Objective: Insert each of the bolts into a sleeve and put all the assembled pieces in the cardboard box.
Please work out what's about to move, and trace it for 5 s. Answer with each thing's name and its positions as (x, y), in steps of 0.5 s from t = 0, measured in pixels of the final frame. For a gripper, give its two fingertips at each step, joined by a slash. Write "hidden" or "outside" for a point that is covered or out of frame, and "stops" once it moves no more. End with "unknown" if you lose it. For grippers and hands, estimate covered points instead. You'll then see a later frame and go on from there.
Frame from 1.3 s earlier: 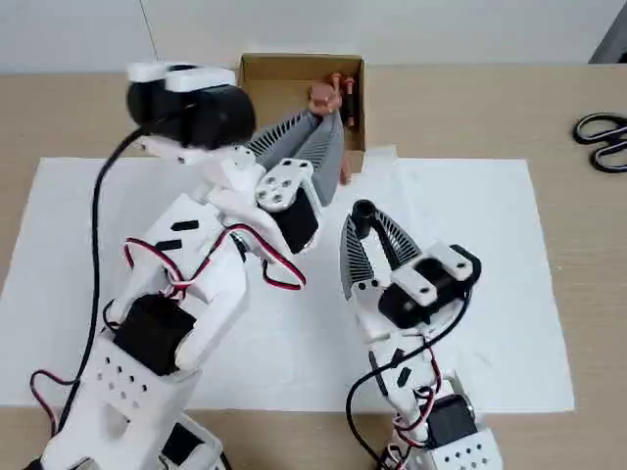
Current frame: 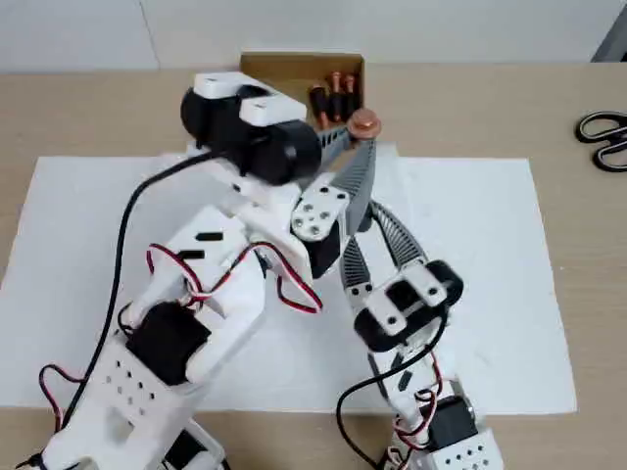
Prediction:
copper bolt: (363, 159) (366, 180) (368, 202) hidden (369, 212) (414, 209) (407, 158) (385, 97) (322, 104) hidden hidden
black sleeve: (362, 216) hidden hidden hidden (369, 217) (413, 215) (407, 163) (385, 99) hidden hidden hidden
left gripper: (353, 130)/(373, 137) (357, 158)/(376, 164) (362, 186)/(378, 191) (361, 196)/(401, 244) (278, 163)/(334, 180) (195, 173)/(214, 177) (178, 187)/(185, 189) (176, 200)/(183, 201) (180, 201)/(186, 203) stops
right gripper: (350, 211)/(371, 201) (352, 211)/(374, 202) (354, 211)/(376, 203) (354, 212)/(378, 204) (355, 209)/(382, 200) (400, 204)/(427, 200) (396, 156)/(420, 153) (377, 98)/(397, 95) (315, 106)/(334, 100) (310, 108)/(336, 94) (305, 110)/(337, 88)

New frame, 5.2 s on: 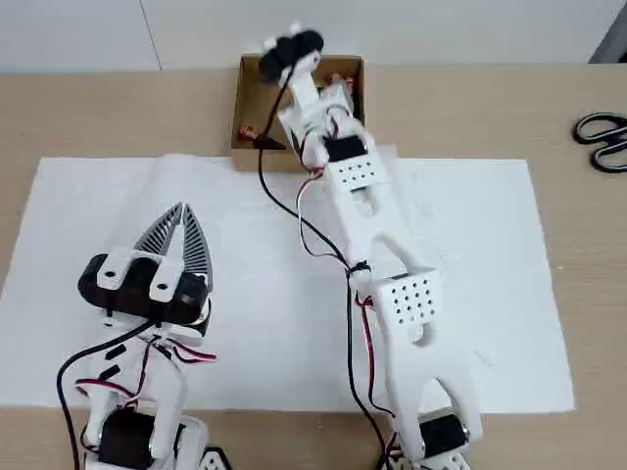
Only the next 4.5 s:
left gripper: (181, 203)/(187, 204) (181, 203)/(187, 204) (181, 203)/(187, 204) (182, 203)/(188, 205) (185, 207)/(192, 209) (205, 253)/(214, 255) (212, 281)/(221, 284) (212, 290)/(222, 293) (212, 294)/(222, 297) (213, 296)/(222, 300)
right gripper: (303, 111)/(338, 86) (302, 118)/(342, 98) (311, 116)/(353, 98) (344, 135)/(390, 119) (371, 196)/(424, 186) (378, 274)/(431, 260) (375, 299)/(417, 285) (375, 305)/(409, 292) (375, 310)/(404, 298) (375, 312)/(401, 302)

